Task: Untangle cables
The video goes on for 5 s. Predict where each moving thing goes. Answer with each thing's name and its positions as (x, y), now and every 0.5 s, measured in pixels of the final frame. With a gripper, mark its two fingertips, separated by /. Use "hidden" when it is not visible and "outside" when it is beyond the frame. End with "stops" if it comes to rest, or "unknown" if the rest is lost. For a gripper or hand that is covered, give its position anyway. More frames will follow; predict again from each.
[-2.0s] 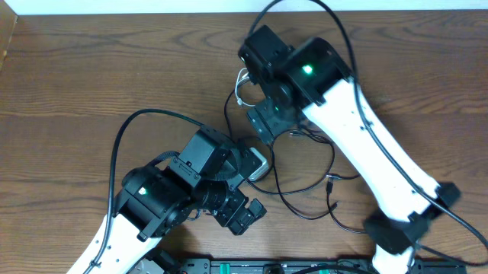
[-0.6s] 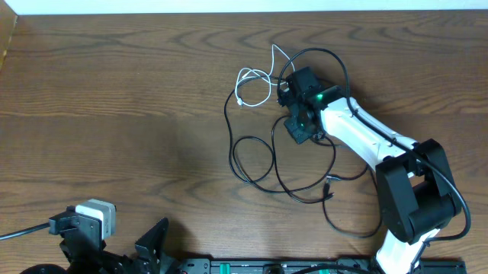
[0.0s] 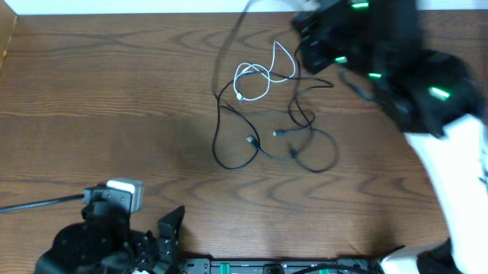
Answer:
black cable with silver plug: (294, 103) (311, 97) (406, 87) (422, 104) (447, 118) hidden hidden hidden hidden hidden hidden
robot's left gripper: (133, 198)/(181, 210) (139, 193)/(187, 205) (140, 193)/(188, 205) (140, 193)/(188, 205) (140, 193)/(188, 205) (142, 200)/(189, 212) (145, 201)/(191, 214) (145, 201)/(192, 215) (151, 196)/(197, 210) (161, 187)/(207, 200) (162, 191)/(207, 205)
robot's right gripper: (294, 23)/(294, 23) outside outside outside outside outside outside outside (399, 70)/(428, 81) (302, 88)/(331, 72) (266, 74)/(295, 62)

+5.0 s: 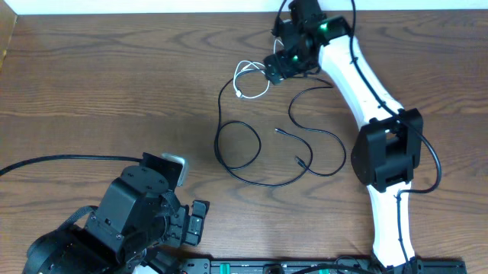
white cable: (264, 72) (264, 72) (262, 73) (260, 72) (260, 72) (260, 72) (250, 74) (247, 75) (247, 75) (247, 75) (239, 75)
robot's left gripper: (162, 191)/(207, 205) (166, 190)/(210, 205) (166, 189)/(211, 204) (168, 190)/(212, 206) (169, 191)/(213, 206) stops
robot's right gripper: (266, 74)/(295, 62) (246, 68)/(273, 60) (248, 80)/(273, 74) (250, 73)/(270, 70) (256, 71)/(272, 70) (261, 60)/(274, 59) (257, 71)/(257, 71) (255, 70)/(266, 67) (241, 50)/(270, 42) (242, 53)/(260, 50) (249, 60)/(249, 60)

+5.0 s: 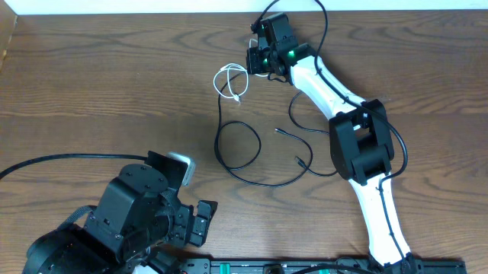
white cable: (239, 75) (236, 78) (289, 65) (360, 74) (431, 83) (486, 94) hidden hidden hidden hidden hidden
robot's left gripper: (172, 189)/(215, 205) (172, 189)/(215, 205) (172, 189)/(215, 205) (172, 189)/(215, 206) (172, 189)/(215, 205) (172, 189)/(215, 206) (170, 193)/(213, 210) (171, 194)/(214, 211) (178, 175)/(221, 192) (159, 167)/(207, 177) (125, 183)/(175, 188)
robot's right gripper: (249, 60)/(249, 60) (250, 68)/(250, 68) (294, 30)/(294, 30) (391, 11)/(391, 11) outside outside outside outside (409, 46)/(434, 63) (292, 87)/(324, 72) (273, 120)/(298, 98)

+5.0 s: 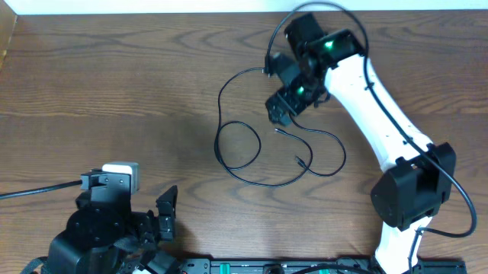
long black cable: (276, 130) (276, 130) (276, 130) (276, 130) (276, 130) (276, 129) (277, 123) (294, 109) stops
robot's left gripper: (125, 183)/(175, 188) (122, 189)/(172, 191) (121, 191)/(171, 193) (121, 192)/(171, 194) (122, 192)/(172, 195) (123, 193)/(173, 195) stops
robot's right gripper: (273, 120)/(298, 98) (262, 163)/(281, 138) (231, 176)/(246, 146) (214, 176)/(232, 148) (216, 173)/(231, 155) (224, 164)/(224, 164) (236, 143)/(236, 143) (311, 116)/(311, 116) (303, 116)/(329, 111) (293, 97)/(327, 91) (286, 107)/(317, 101)

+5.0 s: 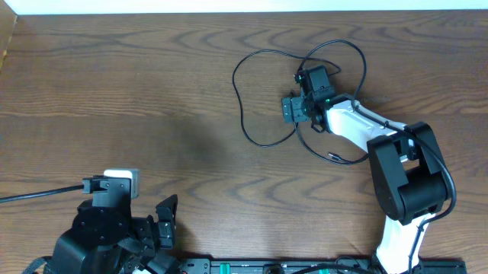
long black cable: (297, 107) (295, 117) (309, 115) (384, 70) (434, 94) (477, 118) (478, 129) (470, 132) (464, 135) stops
robot's left gripper: (126, 194)/(175, 197) (127, 194)/(176, 198) (127, 195)/(177, 199) (126, 199)/(175, 203) (126, 200)/(175, 203) (127, 200)/(176, 204) (141, 196)/(189, 201) (149, 195)/(196, 204) (150, 194)/(197, 206) (146, 193)/(193, 204) (135, 199)/(183, 209)
robot's right gripper: (286, 107)/(317, 101) (295, 106)/(296, 106) (309, 66)/(309, 66) (469, 21)/(469, 21) outside outside outside outside (412, 47)/(435, 67) (345, 67)/(383, 59) (364, 90)/(418, 67)

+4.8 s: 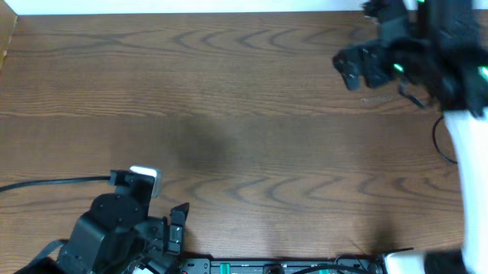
robot's left gripper: (139, 195)/(187, 206) (131, 203)/(179, 213) (131, 203)/(179, 214) (132, 203)/(180, 214) (132, 203)/(179, 214) (132, 203)/(179, 214) (132, 203)/(179, 214) (133, 199)/(181, 210) (133, 194)/(182, 205) (138, 180)/(184, 187) (112, 208)/(151, 205)
robot's right gripper: (337, 61)/(383, 43) (404, 182)/(467, 158) (435, 251)/outside (403, 200)/(458, 190) (356, 163)/(400, 153) (342, 161)/(381, 152) (346, 160)/(385, 155) (347, 160)/(386, 155) (363, 154)/(405, 154) stops

